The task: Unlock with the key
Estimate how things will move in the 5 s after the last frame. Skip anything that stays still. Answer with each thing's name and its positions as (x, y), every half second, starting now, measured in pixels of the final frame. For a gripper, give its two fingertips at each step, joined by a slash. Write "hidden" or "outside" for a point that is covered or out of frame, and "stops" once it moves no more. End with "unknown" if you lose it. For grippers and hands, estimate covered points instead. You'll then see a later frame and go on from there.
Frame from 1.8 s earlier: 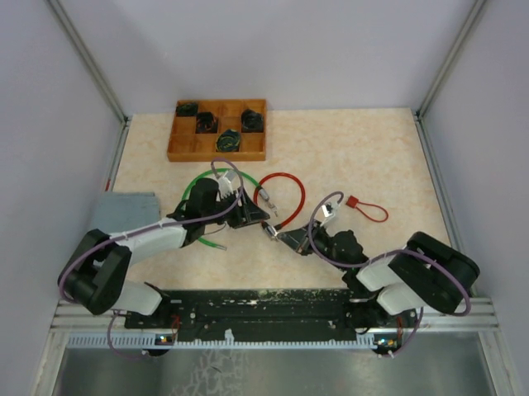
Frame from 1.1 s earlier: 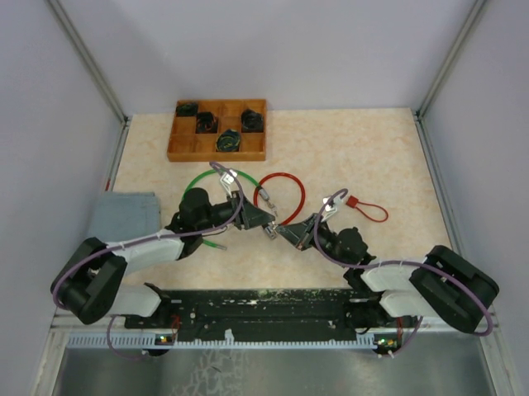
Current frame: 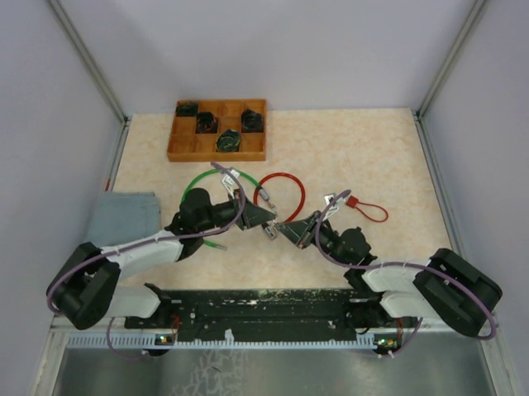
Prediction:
robot's left gripper: (274, 215)/(274, 215) (276, 201)/(276, 201) (278, 208)/(278, 208) (280, 212)/(280, 212) (282, 213)/(282, 213) (283, 212)/(283, 212) (282, 214)/(282, 214) (282, 212)/(282, 212) (283, 212)/(283, 212) (283, 212)/(283, 212) (269, 198)/(279, 207)
robot's right gripper: (277, 223)/(277, 223) (283, 214)/(289, 206) (276, 225)/(279, 217) (279, 222)/(281, 215) (276, 223)/(277, 221) (277, 224)/(277, 219) (279, 221)/(280, 214) (276, 225)/(276, 222) (276, 226)/(277, 221) (276, 222)/(277, 222) (281, 220)/(281, 219)

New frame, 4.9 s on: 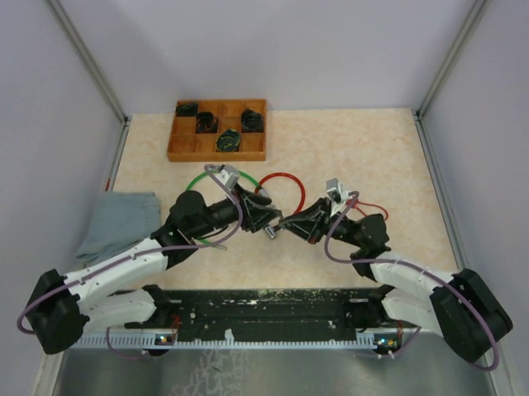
red cable lock: (279, 205) (279, 205) (279, 205) (280, 205) (280, 206) (282, 204) (284, 199) (286, 196) (286, 196) (285, 196) (288, 190)
green cable lock: (226, 208) (226, 208) (226, 208) (226, 208) (226, 208) (228, 207) (231, 206) (233, 205) stops
silver keys on a ring: (281, 222) (288, 226) (293, 229) (293, 229) (293, 229) (293, 229) (291, 231) (287, 236) (281, 238) stops
robot's left gripper: (271, 199)/(279, 208) (249, 212)/(276, 210) (249, 224)/(266, 220) (253, 218)/(265, 214) (259, 222)/(262, 221) (268, 219)/(268, 219) (265, 195)/(265, 195) (267, 207)/(267, 207) stops
robot's right gripper: (279, 220)/(280, 220) (290, 221)/(290, 221) (292, 229)/(292, 229) (291, 229)/(292, 228) (291, 228)/(292, 228) (293, 229)/(293, 228) (291, 229)/(291, 228) (286, 237)/(286, 237) (276, 238)/(277, 238) stops

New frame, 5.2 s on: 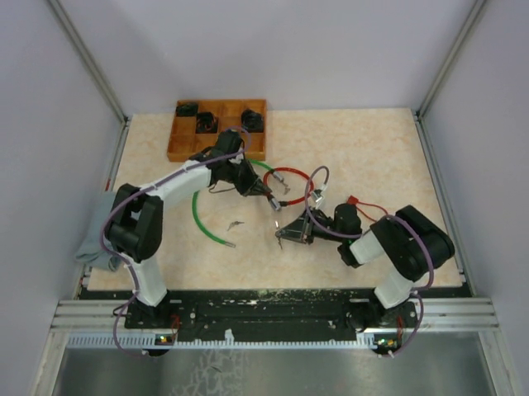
red cable lock: (288, 188) (277, 193) (266, 199) (271, 202) (278, 204) (281, 201) (286, 198) stops
green cable lock: (238, 203) (240, 201) (242, 200) (248, 200) (255, 200) (259, 200) (262, 200) stops
silver keys on a ring: (279, 235) (283, 237) (281, 241) (277, 239) (278, 240) (281, 241) (286, 240) (294, 240) (299, 239) (316, 230) (320, 232)
robot's left gripper: (269, 191)/(269, 191) (257, 194)/(257, 194) (248, 202)/(248, 202) (253, 211)/(253, 211) (261, 217)/(264, 214) (266, 215)/(272, 209) (273, 210)/(276, 207) (271, 208)/(271, 208) (268, 199)/(276, 195) (292, 201)/(305, 206) (288, 214)/(297, 220)
robot's right gripper: (276, 233)/(276, 233) (281, 234)/(282, 234) (278, 240)/(278, 240) (274, 238)/(274, 238) (275, 237)/(275, 237) (277, 240)/(278, 240) (285, 236)/(285, 236) (291, 238)/(292, 238) (298, 238)/(299, 238) (316, 228)/(317, 228) (320, 230)/(321, 230)

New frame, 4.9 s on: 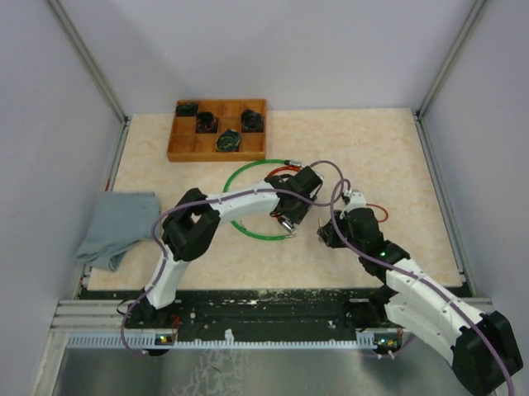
red cable lock: (286, 198) (284, 199) (270, 198) (274, 198) (276, 200) stops
silver keys on a ring: (320, 232) (318, 233) (301, 240) (289, 243) (286, 246) stops
robot's left gripper: (287, 213)/(297, 219) (293, 218)/(293, 218) (281, 215)/(281, 215) (278, 215)/(278, 215) (283, 218)/(283, 218) (282, 222)/(282, 222) stops
robot's right gripper: (320, 231)/(321, 230) (317, 232)/(318, 232) (299, 239)/(299, 239) (286, 241)/(287, 241) (282, 246)/(282, 246) (281, 243)/(281, 244) (282, 246)/(282, 247) stops

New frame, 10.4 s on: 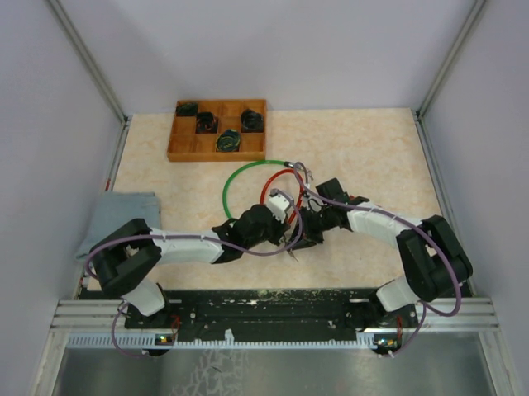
red cable lock: (282, 205) (282, 205) (282, 205) (277, 202) (274, 200) (275, 200) (276, 201) (269, 202) stops
silver keys on a ring: (292, 251) (293, 249) (292, 247) (290, 245) (289, 246) (291, 246) (290, 244) (285, 245) (287, 245) (294, 241) (298, 238)
robot's right gripper: (286, 249)/(286, 249) (287, 248)/(288, 248) (288, 244)/(289, 244) (286, 244)/(286, 244) (286, 244)/(286, 244) (290, 245)/(290, 245) (289, 240)/(289, 240) (282, 244)/(283, 244) (283, 242)/(284, 242) (284, 231)/(290, 231) (294, 224)/(302, 223)

